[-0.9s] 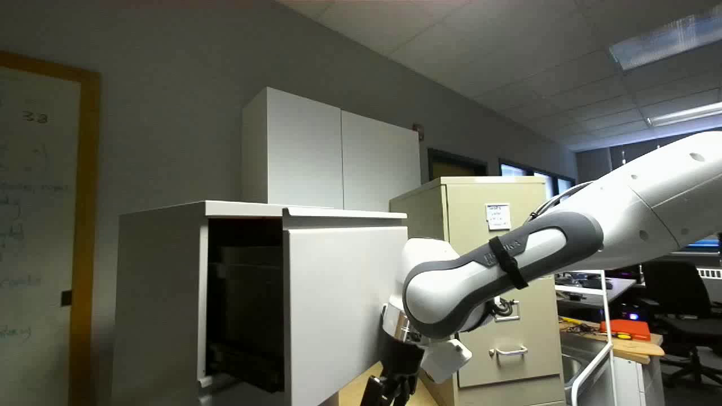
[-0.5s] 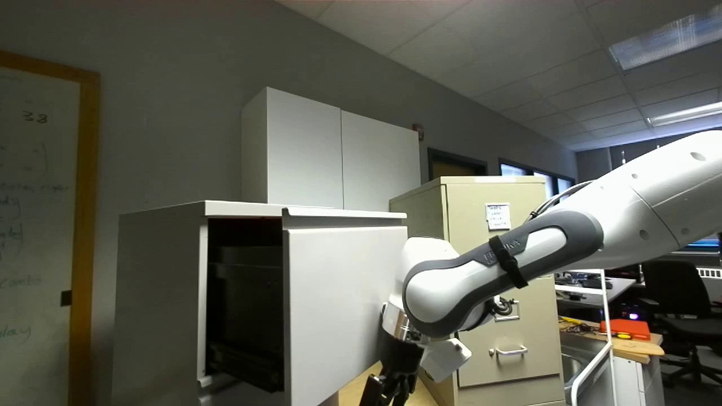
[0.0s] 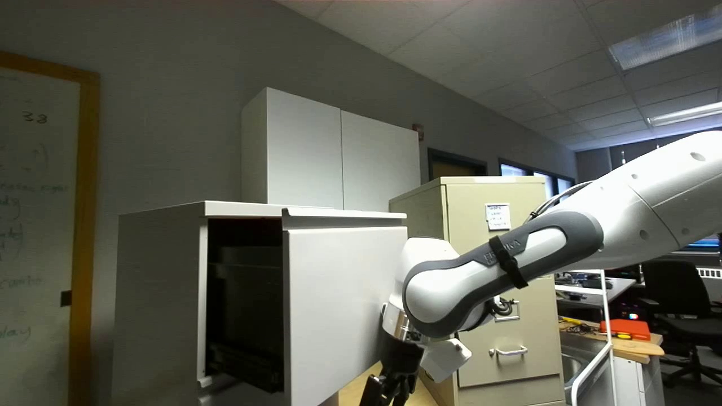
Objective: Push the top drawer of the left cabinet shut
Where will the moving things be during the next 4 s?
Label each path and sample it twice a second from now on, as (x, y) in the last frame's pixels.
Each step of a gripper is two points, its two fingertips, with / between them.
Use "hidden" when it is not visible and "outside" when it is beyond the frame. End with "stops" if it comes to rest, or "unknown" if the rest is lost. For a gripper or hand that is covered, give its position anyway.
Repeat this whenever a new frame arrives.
white cabinet drawer: (309, 300) (309, 300) (309, 300) (309, 300) (309, 300) (309, 300) (309, 300) (305, 300) (292, 299)
gripper: outside outside outside (399, 401)/outside (408, 353)/(383, 361) (398, 317)/(384, 320) (382, 301)/(381, 301) (359, 294)/(358, 295) (327, 292)/(326, 292)

